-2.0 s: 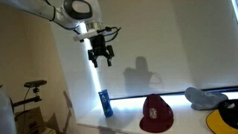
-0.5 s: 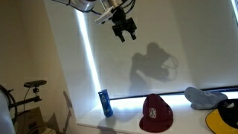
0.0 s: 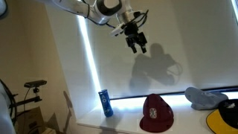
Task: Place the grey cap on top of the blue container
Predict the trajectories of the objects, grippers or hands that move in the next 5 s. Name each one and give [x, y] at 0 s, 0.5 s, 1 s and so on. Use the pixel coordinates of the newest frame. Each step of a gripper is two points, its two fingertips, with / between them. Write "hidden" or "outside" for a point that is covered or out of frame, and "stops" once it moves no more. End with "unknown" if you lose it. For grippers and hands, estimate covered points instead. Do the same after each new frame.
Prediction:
gripper: [145, 52]/[136, 52] [165, 72]/[159, 70] [177, 71]/[172, 68] [179, 76]/[171, 75] [192, 73]/[181, 76] [203, 78]/[193, 79] outside outside/[230, 90] [218, 82]/[209, 75] [206, 85]/[198, 78] [196, 97]/[191, 91]

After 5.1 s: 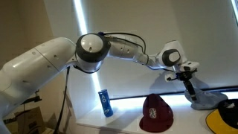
gripper: [195, 100]/[191, 93] [197, 98]/[194, 91] [208, 97]/[207, 88] [204, 101]/[205, 91] [207, 104]/[210, 94] [212, 107]/[216, 97] [214, 104]/[215, 99] [212, 102]/[212, 102] [204, 103]/[204, 99] [206, 102]/[207, 92] [223, 95]/[224, 82]

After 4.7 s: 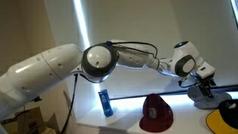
gripper: [212, 97]/[213, 86] [227, 95]/[228, 82] [223, 93]/[223, 80] [211, 92]/[210, 80] [200, 93]/[200, 82] [210, 93]/[212, 82] [206, 99]/[208, 88] [210, 96]/[213, 85] [209, 98]/[213, 87] [212, 106]/[217, 95] [214, 103]/[216, 97]

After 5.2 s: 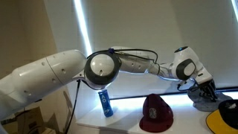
grey cap: [209, 100] [206, 88] [203, 76] [192, 69] [175, 66] [166, 66] [160, 72] [144, 77] [127, 75] [118, 75] [108, 75]
gripper: [214, 101]/[215, 98] [212, 97]/[213, 97] [199, 72]/[199, 71] [183, 58]/[183, 58] [166, 57]/[165, 57] [158, 60]/[157, 60] [151, 67]/[151, 67] [137, 82]/[136, 82] [114, 63]/[113, 63] [91, 62]/[91, 62] [89, 72]/[89, 72]

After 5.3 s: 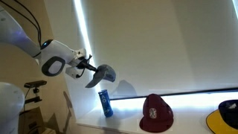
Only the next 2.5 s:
grey cap: [103, 75] [103, 81] [103, 84] [104, 90] [104, 96] [104, 102]
gripper: [97, 71]/[97, 71] [100, 75]/[99, 75] [98, 81]/[97, 81] [97, 82]/[96, 82] [95, 88]/[93, 89] [96, 88]/[93, 89]

